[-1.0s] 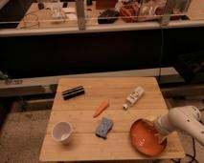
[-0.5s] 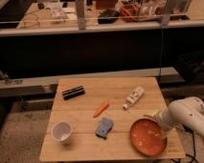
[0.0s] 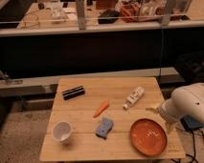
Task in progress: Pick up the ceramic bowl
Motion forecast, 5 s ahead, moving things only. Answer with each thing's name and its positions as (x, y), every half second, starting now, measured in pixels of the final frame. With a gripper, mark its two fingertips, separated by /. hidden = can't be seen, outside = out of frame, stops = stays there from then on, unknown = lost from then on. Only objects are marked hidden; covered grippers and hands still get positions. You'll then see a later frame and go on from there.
orange ceramic bowl: (148, 137) (148, 137) (148, 137) (148, 137) (148, 137) (148, 137) (148, 137) (149, 134) (152, 125) (151, 123) (149, 123)
robot's right gripper: (168, 133)/(147, 112) (181, 143)/(161, 121) (180, 149)/(161, 128) (178, 152)/(158, 131) (175, 151)/(156, 131) (174, 151)/(155, 131) (171, 150)/(155, 134) (165, 145)/(160, 140) (165, 141)/(164, 139) (166, 137)/(164, 135) (163, 137)/(162, 135)

